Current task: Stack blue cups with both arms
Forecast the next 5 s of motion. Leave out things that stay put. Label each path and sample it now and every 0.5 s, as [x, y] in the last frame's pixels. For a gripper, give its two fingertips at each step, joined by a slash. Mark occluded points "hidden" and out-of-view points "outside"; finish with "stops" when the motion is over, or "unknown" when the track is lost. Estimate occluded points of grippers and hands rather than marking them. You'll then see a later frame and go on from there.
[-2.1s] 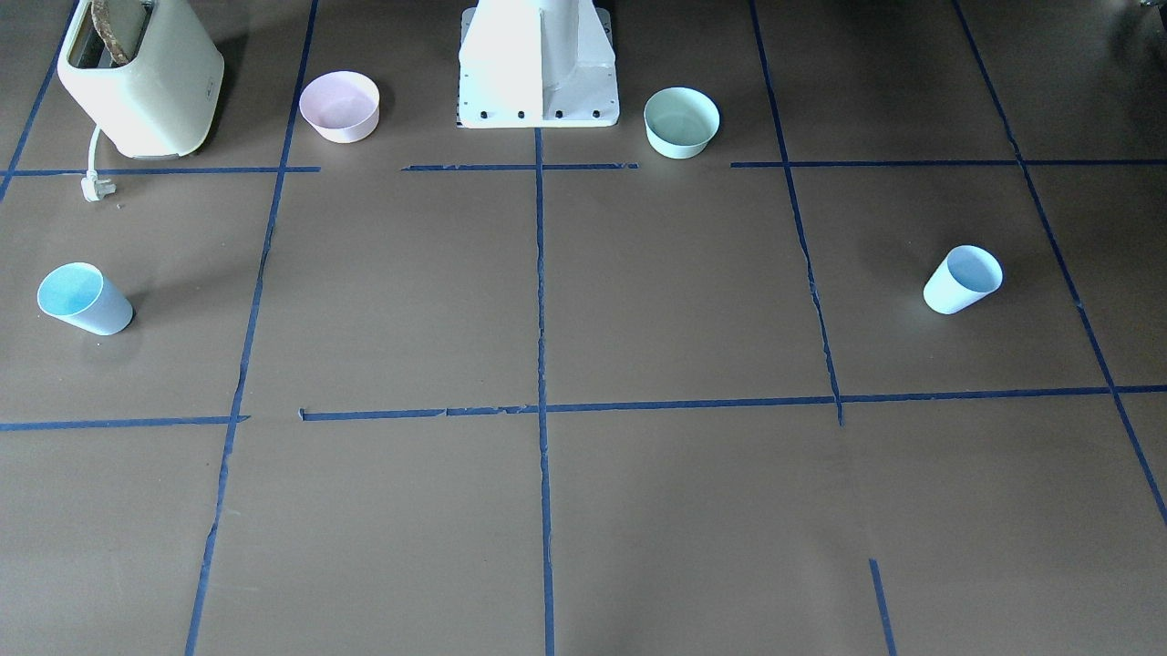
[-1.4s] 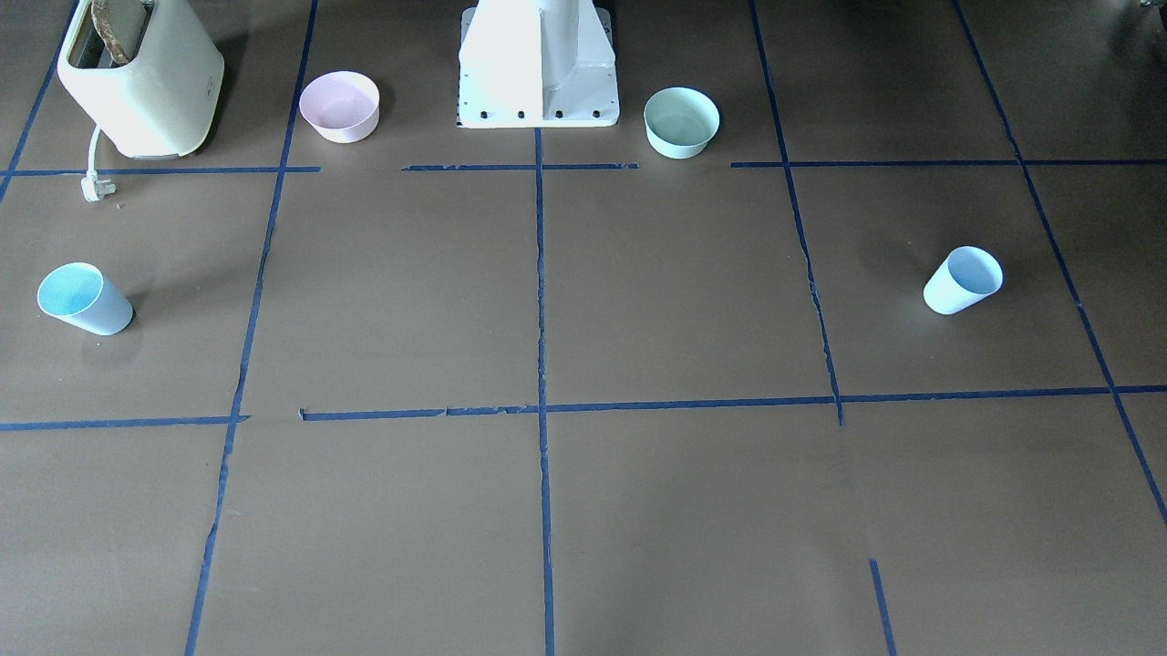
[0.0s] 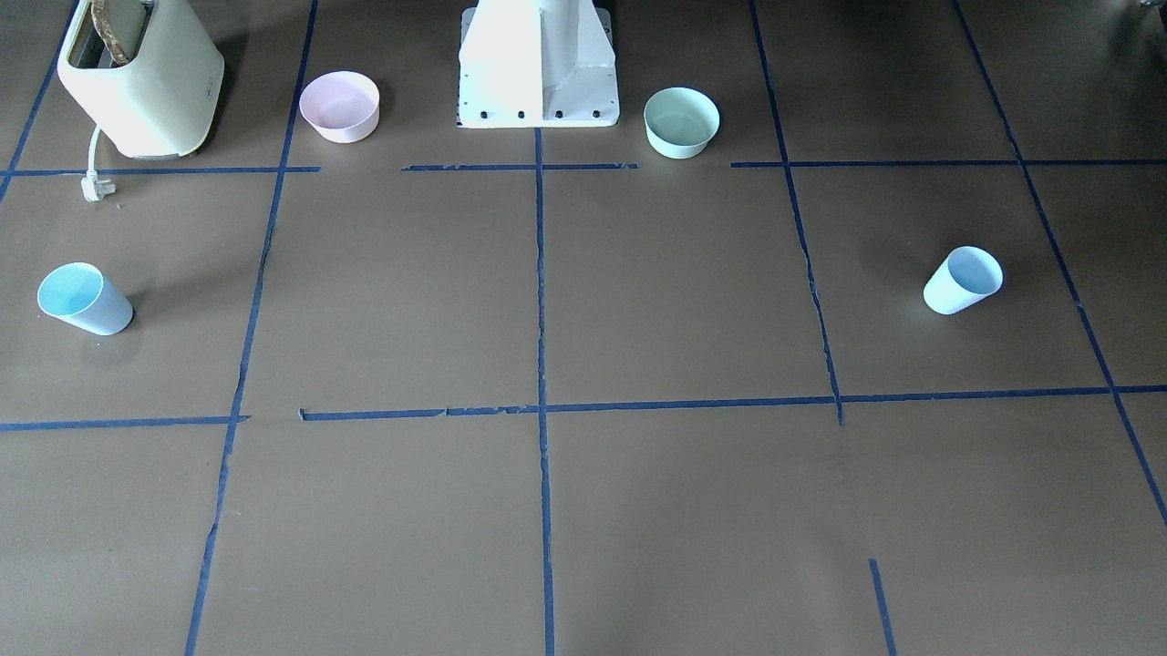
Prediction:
light blue cup: [963, 281] [963, 281] [963, 281] [963, 281] [963, 281] [955, 276] [929, 269] [816, 254] [688, 242] [561, 230] [540, 244]
robot's left gripper: outside [1149, 230]/[1084, 229] [1061, 265]/[1005, 268] [1023, 272]/[970, 274] [1013, 271]/[961, 274] [987, 277]/[966, 279] [962, 269]/[960, 269] [831, 253]/[828, 254] [636, 220]/[634, 220] [572, 220]/[570, 220] [563, 247]/[561, 247]

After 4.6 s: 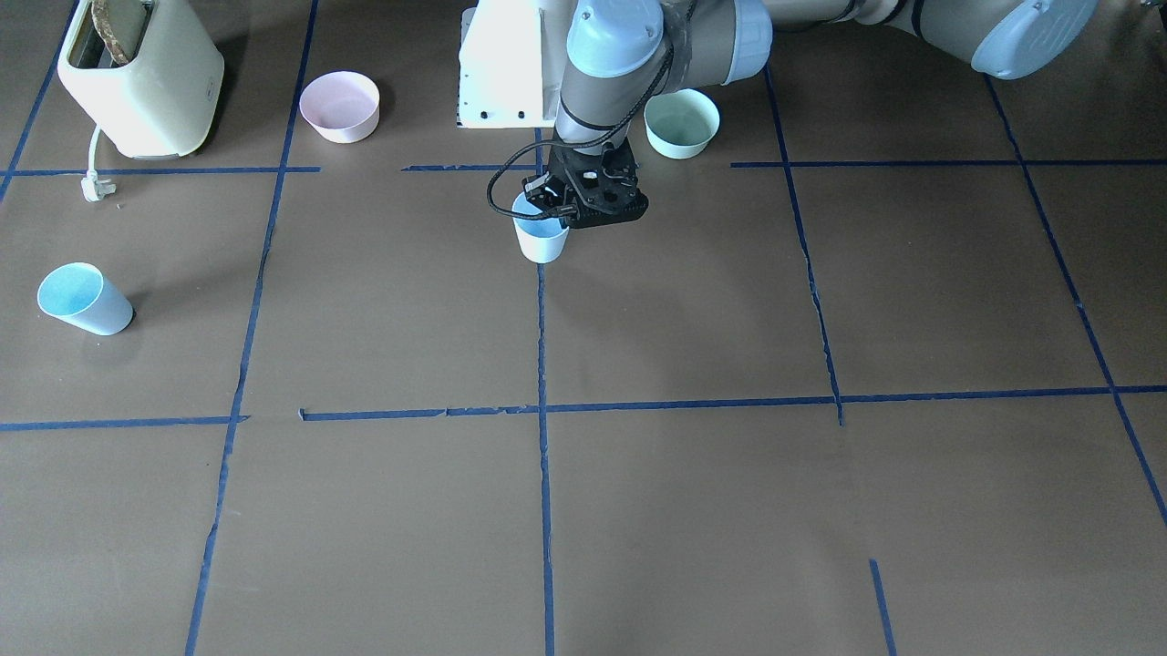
light blue cup: [540, 228] [540, 247] [541, 261] stops
robot's left gripper: [568, 223]/[566, 223] [564, 250]/[562, 250] [570, 254]/[555, 256] [594, 247]/[533, 251] [646, 214]/[579, 213] [724, 192]/[654, 189] [832, 190]/[759, 187] [927, 189]/[851, 185] [943, 184]/[867, 179] stops
robot's right gripper: outside outside outside outside outside outside outside [44, 308]/outside [69, 302]/[5, 308] [95, 297]/[35, 304] [89, 302]/[66, 305]

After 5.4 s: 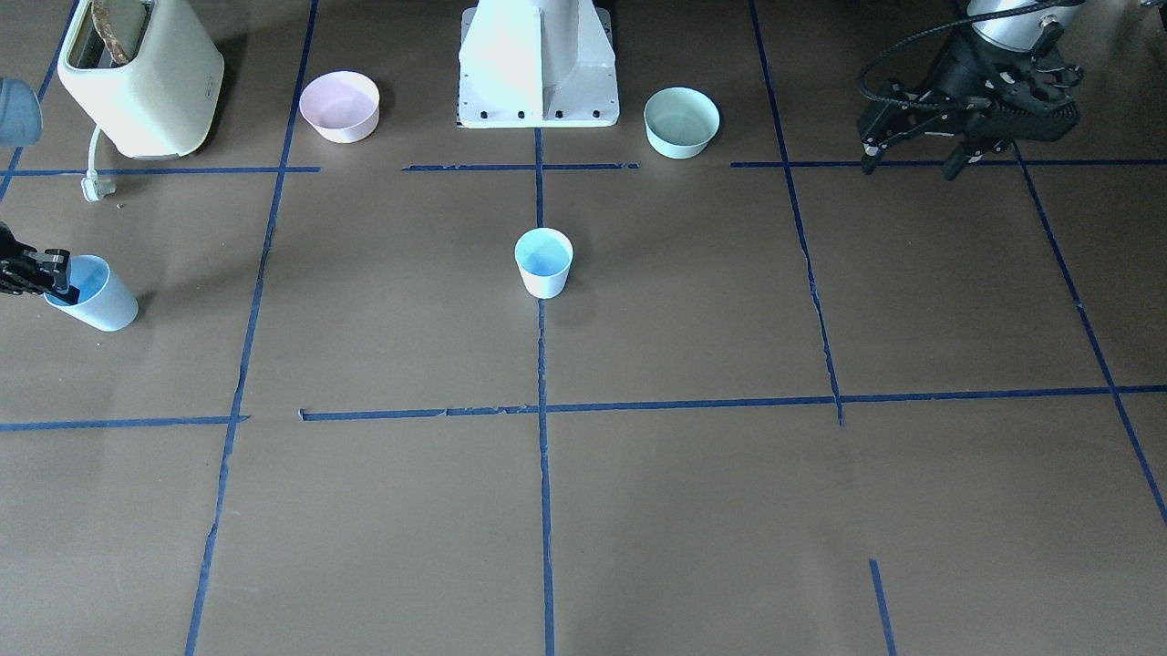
light blue cup: [91, 293] [226, 271] [361, 248] [449, 236] [491, 235] [532, 234] [543, 243] [543, 255] stops
robot's left gripper: [940, 176]/[865, 171] [944, 177]/[869, 172] [973, 187]/[898, 183] [1064, 225]/[985, 218] [1119, 236]/[1037, 227] [1133, 232]/[1051, 223] [1134, 231]/[1052, 223] [1135, 231]/[1052, 223] [1141, 229]/[1058, 221] outside/[1098, 219] outside
robot's right gripper: [82, 304]/[80, 304] [123, 297]/[121, 298] [307, 265]/[304, 265] [465, 226]/[462, 227] [512, 223]/[510, 223] [524, 225]/[521, 225] [537, 224]/[507, 225] [549, 217]/[480, 220] [436, 241]/[359, 245] [155, 286]/[66, 295] outside

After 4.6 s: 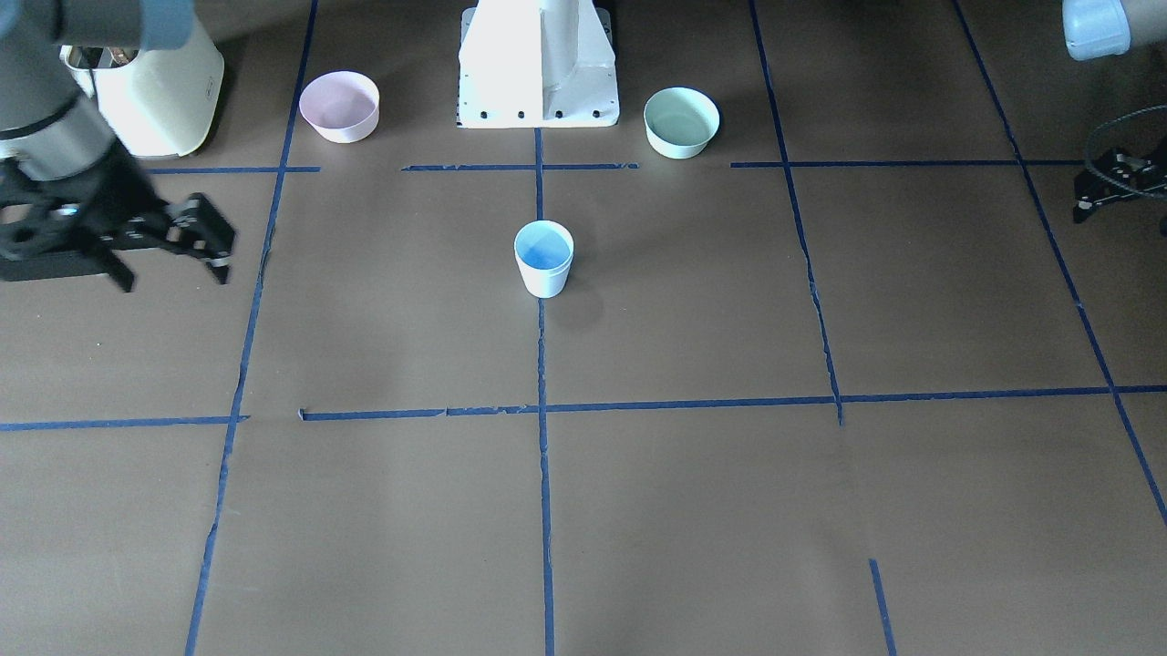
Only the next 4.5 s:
robot's left gripper: outside/[1117, 219] outside outside outside stops
robot's right gripper: [100, 290]/[8, 302] outside outside outside outside outside stops

